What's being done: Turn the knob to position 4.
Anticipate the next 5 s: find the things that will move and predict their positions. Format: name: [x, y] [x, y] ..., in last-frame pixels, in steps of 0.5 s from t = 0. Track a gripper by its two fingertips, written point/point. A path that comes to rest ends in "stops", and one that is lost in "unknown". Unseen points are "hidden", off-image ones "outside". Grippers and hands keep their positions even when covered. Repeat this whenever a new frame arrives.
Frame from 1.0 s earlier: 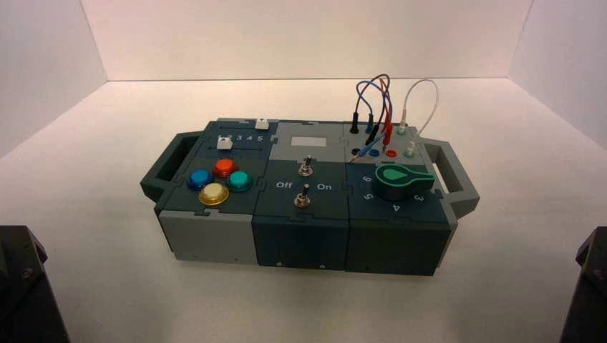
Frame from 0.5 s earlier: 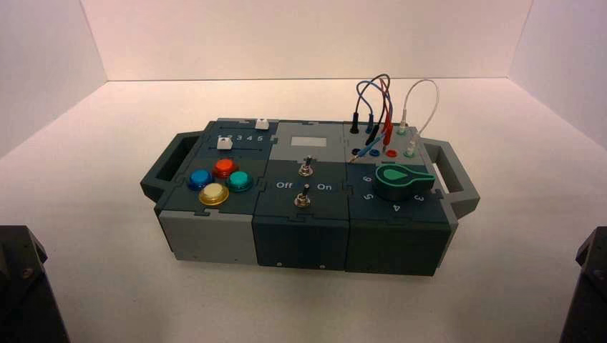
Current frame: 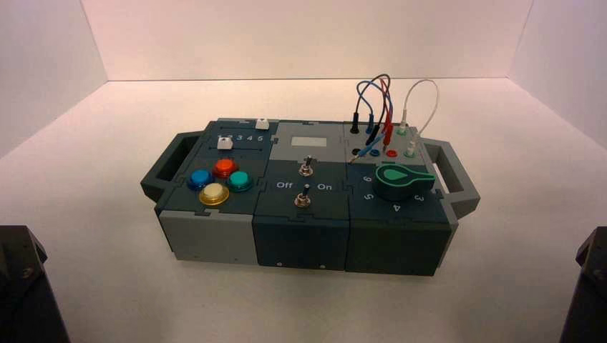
left gripper: outside outside outside outside [232, 89]/[240, 86] [240, 101]/[248, 98] [248, 114]/[256, 110] [251, 120]/[259, 116] [249, 122]/[258, 118] [248, 124]/[256, 120] [240, 127]/[249, 123]
right gripper: outside [489, 7]/[492, 11] [473, 54]/[477, 58] [457, 101]/[462, 105] [444, 136]/[449, 138] [436, 151]/[442, 153] [428, 166]/[434, 167] [425, 176]/[432, 177] [425, 184]/[432, 185] [420, 189]/[427, 190] [415, 194]/[422, 195]

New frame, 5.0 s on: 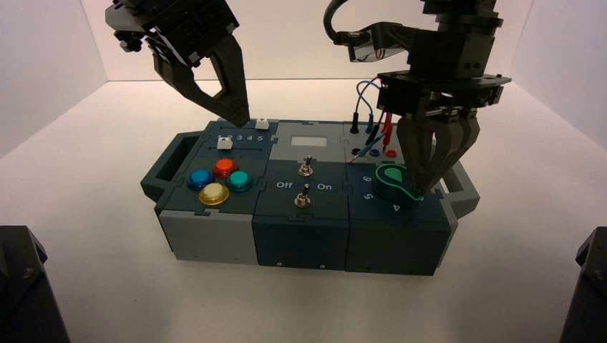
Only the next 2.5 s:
right gripper: [415, 194]/[422, 195] [414, 198]/[420, 199] [412, 199]/[418, 200] [412, 187]/[419, 188] [413, 175]/[420, 176] [414, 163]/[421, 164]

